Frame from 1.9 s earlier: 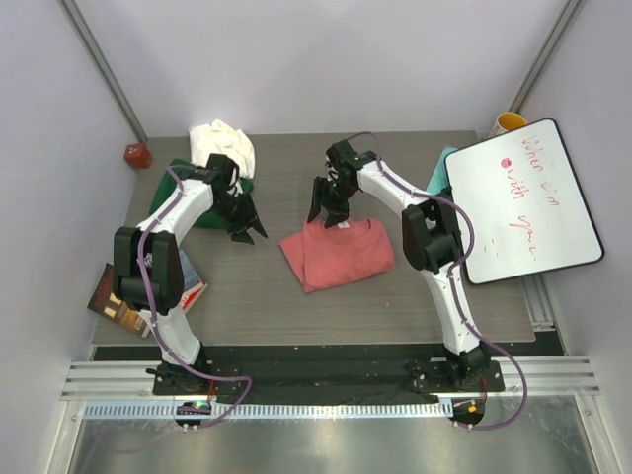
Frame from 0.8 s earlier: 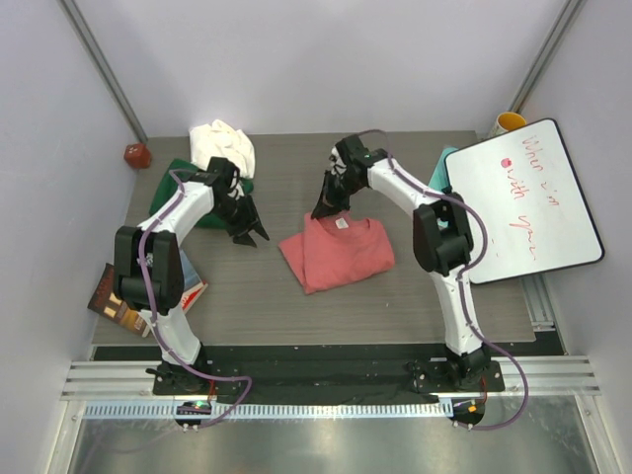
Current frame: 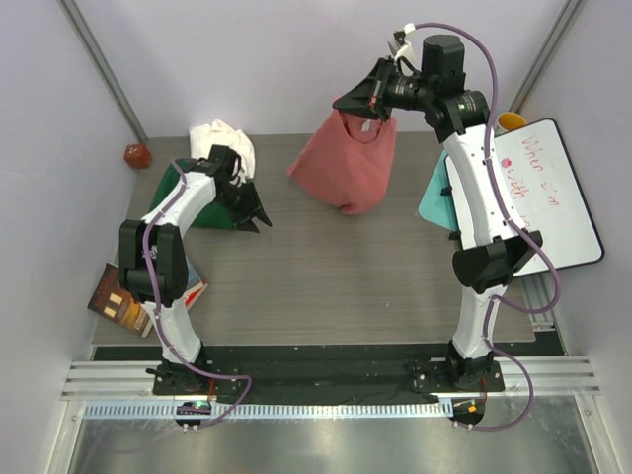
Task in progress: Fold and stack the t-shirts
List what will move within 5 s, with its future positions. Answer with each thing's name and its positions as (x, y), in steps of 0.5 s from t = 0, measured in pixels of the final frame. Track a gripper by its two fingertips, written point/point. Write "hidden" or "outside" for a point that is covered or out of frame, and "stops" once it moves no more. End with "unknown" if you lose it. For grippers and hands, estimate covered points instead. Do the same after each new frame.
coral red t-shirt: (348, 163) (340, 197) (349, 227) (365, 248) (371, 261) (372, 262) (372, 262) (372, 262) (372, 262) (373, 261) (376, 255)
robot's left gripper: (260, 230)/(270, 224) (259, 220)/(270, 213) (261, 212)/(272, 206) (269, 206)/(279, 200) (269, 212)/(279, 206) (268, 221)/(277, 215) (263, 214)/(273, 208) stops
robot's right gripper: (334, 107)/(334, 107) (359, 114)/(359, 114) (393, 240)/(393, 240) (410, 314)/(410, 314) (416, 311)/(424, 316) (411, 261)/(421, 266) (401, 208)/(416, 214) (396, 224)/(411, 230) (395, 238)/(410, 244) (403, 241)/(403, 241) (405, 217)/(405, 217)

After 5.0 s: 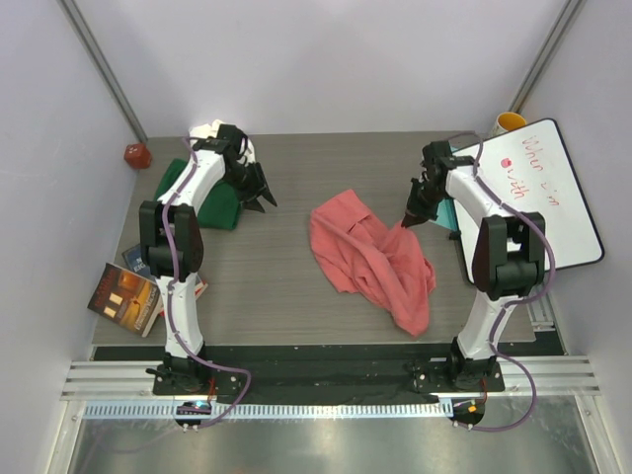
coral red t-shirt: (375, 258) (379, 233) (383, 223) (390, 226) (397, 241) (396, 245) (395, 252) (393, 252) (379, 242) (356, 218) (357, 221)
robot's left gripper: (266, 210)/(276, 204) (269, 211)/(278, 205) (265, 214)/(275, 208) (290, 208)/(297, 204) (323, 215)/(335, 208) (336, 205)/(346, 197) (341, 200)/(351, 192) (347, 203)/(347, 203) (301, 188)/(301, 188) (251, 171)/(251, 171) (252, 231)/(252, 231)
robot's right gripper: (405, 225)/(405, 225) (407, 138)/(407, 138) (412, 94)/(412, 94) (462, 122)/(462, 122) (497, 174)/(497, 174) (485, 203)/(485, 203) (471, 227)/(471, 227) (468, 232)/(468, 232) (462, 233)/(462, 233) (457, 180)/(457, 180) (459, 165)/(459, 165)

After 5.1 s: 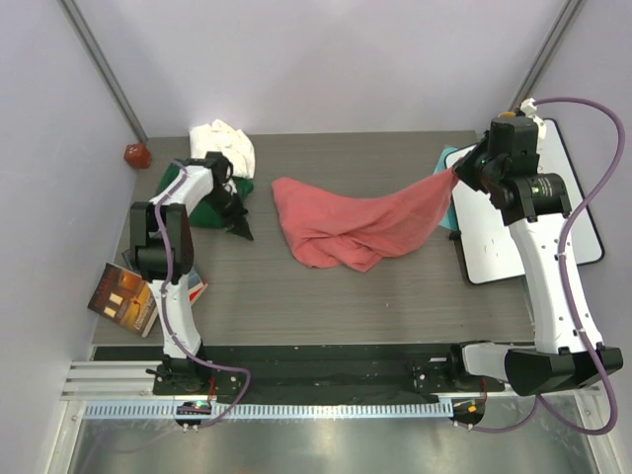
coral red t-shirt: (357, 222) (356, 228) (352, 233) (351, 241) (348, 259) (351, 258) (351, 258) (351, 258) (350, 250) (349, 232) (350, 202)
robot's left gripper: (252, 237)/(252, 237) (261, 189)/(271, 181) (298, 180)/(304, 174) (285, 214)/(289, 211) (255, 255)/(270, 249) (247, 234)/(263, 228) (249, 247)/(264, 241) (251, 243)/(266, 237) (261, 242)/(264, 241) (259, 225)/(259, 225) (242, 158)/(242, 158)
robot's right gripper: (458, 166)/(458, 166) (450, 187)/(450, 187) (445, 228)/(445, 228) (437, 224)/(437, 224) (435, 214)/(435, 214) (442, 201)/(442, 201) (445, 200)/(445, 200) (446, 200)/(446, 200) (446, 201)/(446, 201) (447, 198)/(447, 198) (472, 154)/(472, 154)

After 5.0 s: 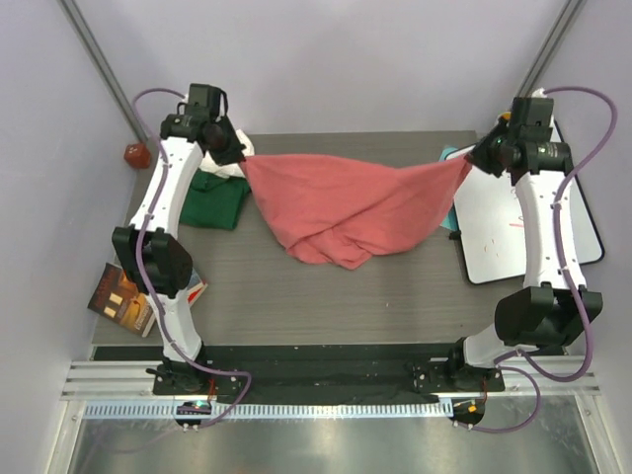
coral red t-shirt: (352, 203) (336, 185) (357, 188) (367, 255) (350, 247) (352, 179) (344, 231) (343, 239) stops
robot's left gripper: (244, 159)/(244, 159) (208, 141)/(208, 141) (194, 166)/(194, 166) (225, 253)/(225, 253) (233, 203)/(233, 203) (217, 150)/(217, 150) (236, 268)/(236, 268) (238, 296)/(241, 294) (231, 270)/(246, 263) (239, 266)/(252, 261) (242, 265)/(252, 261)
robot's right gripper: (469, 159)/(469, 159) (500, 116)/(500, 116) (529, 113)/(529, 113) (464, 202)/(464, 202) (455, 180)/(455, 180) (481, 83)/(481, 83) (438, 229)/(438, 229) (437, 258)/(437, 258) (443, 252)/(443, 252) stops

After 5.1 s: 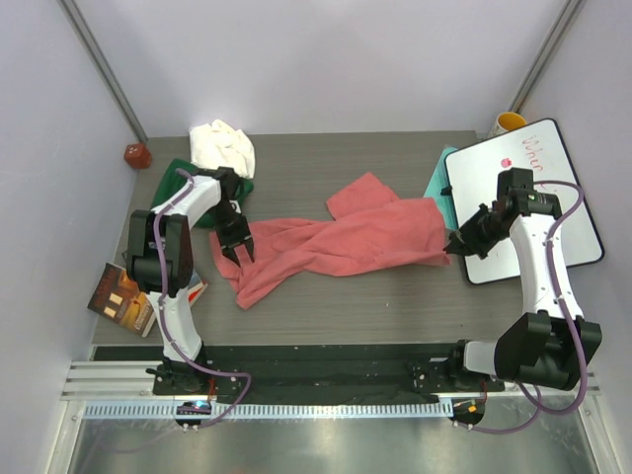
coral red t-shirt: (338, 238) (338, 238) (336, 238) (326, 207) (345, 192) (351, 196) (328, 224) (345, 234) (369, 225) (368, 222) (353, 213)
robot's left gripper: (242, 265)/(253, 261) (248, 270)/(248, 270) (245, 251)/(245, 251) (210, 161)/(210, 161) (169, 143)/(169, 143) (110, 155)/(110, 155) (58, 158)/(58, 158) (188, 141)/(188, 141) (195, 185)/(195, 185) (185, 155)/(185, 155) (114, 148)/(114, 148)
robot's right gripper: (447, 250)/(447, 250) (447, 250)/(447, 250) (448, 246)/(448, 246) (490, 192)/(490, 192) (539, 145)/(539, 145) (591, 117)/(591, 117) (625, 103)/(625, 103) (526, 119)/(526, 119) (506, 147)/(506, 147) (521, 137)/(521, 137) (586, 126)/(586, 126)

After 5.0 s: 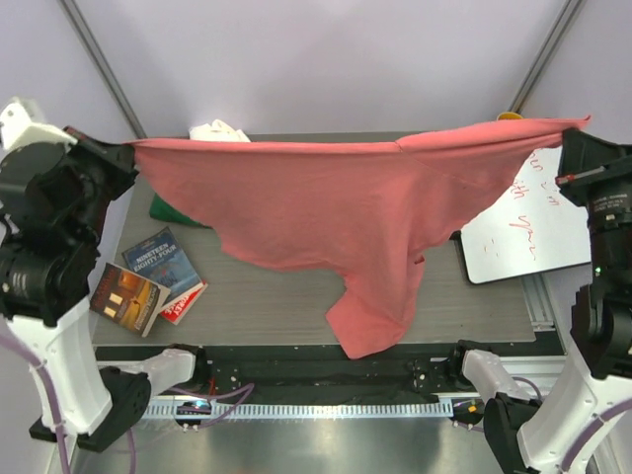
coral red t-shirt: (355, 212) (324, 215) (328, 254) (324, 255) (320, 255) stops
robot's left gripper: (126, 145)/(126, 145) (58, 136)/(58, 136) (188, 161)/(188, 161) (203, 175)/(203, 175) (209, 170)/(209, 170) (216, 172)/(216, 172) (225, 179)/(225, 179) (223, 171)/(223, 171) (218, 170)/(230, 161) (253, 219)/(265, 213) (260, 267)/(268, 264)
robot's right gripper: (573, 128)/(573, 128) (628, 118)/(628, 118) (516, 154)/(516, 154) (488, 180)/(488, 180) (460, 167)/(460, 167) (438, 149)/(438, 149) (429, 160)/(429, 160) (418, 148)/(418, 148) (414, 144)/(426, 153) (391, 232)/(405, 239) (387, 297)/(401, 302)

